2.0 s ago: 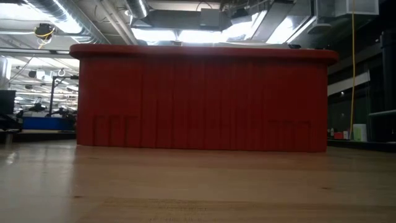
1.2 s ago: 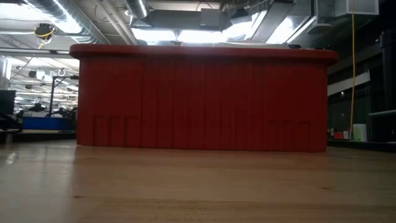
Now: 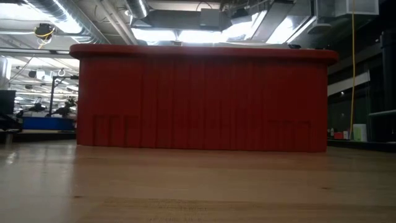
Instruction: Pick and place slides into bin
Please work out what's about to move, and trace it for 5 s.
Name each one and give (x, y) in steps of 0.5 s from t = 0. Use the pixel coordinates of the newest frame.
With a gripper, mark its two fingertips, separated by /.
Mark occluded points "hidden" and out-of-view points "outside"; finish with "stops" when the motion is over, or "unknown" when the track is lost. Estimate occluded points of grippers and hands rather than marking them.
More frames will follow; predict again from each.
black slide sandal: hidden hidden hidden hidden hidden hidden (114, 42) (191, 14) (207, 5) (200, 14) (184, 30)

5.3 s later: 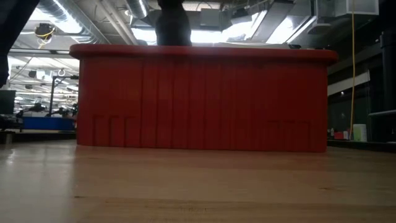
black slide sandal: (173, 40) (169, 52) (167, 69) hidden hidden hidden hidden hidden hidden hidden hidden
left gripper: (170, 14)/(176, 14) (165, 28)/(171, 28) (163, 49)/(170, 48) (161, 61)/(168, 61) (160, 70)/(167, 70) (161, 81)/(168, 81) (161, 88)/(168, 88) (159, 89)/(167, 89) (156, 90)/(168, 90) (154, 91)/(172, 91) (153, 91)/(173, 91)
right gripper: outside outside outside outside (287, 4)/(288, 8) (282, 6)/(283, 10) (277, 5)/(277, 10) (272, 10)/(273, 15) (269, 9)/(271, 13) stops

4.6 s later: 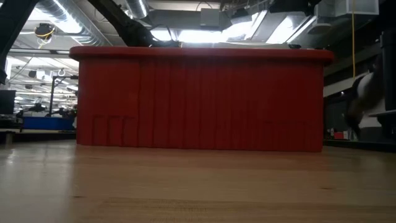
left gripper: (153, 91)/(173, 91) (153, 91)/(173, 91) (153, 91)/(173, 91) (154, 68)/(171, 70) (154, 45)/(168, 48) (155, 26)/(166, 31) outside outside outside outside (90, 8)/(92, 13)

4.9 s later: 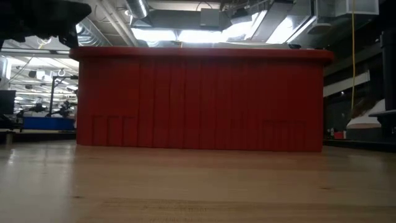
left gripper: (89, 6)/(91, 11) (96, 15)/(98, 20) (99, 20)/(101, 26) stops
right gripper: outside outside outside outside outside (335, 0)/(337, 3) (332, 11)/(332, 15) (330, 18)/(328, 23) stops

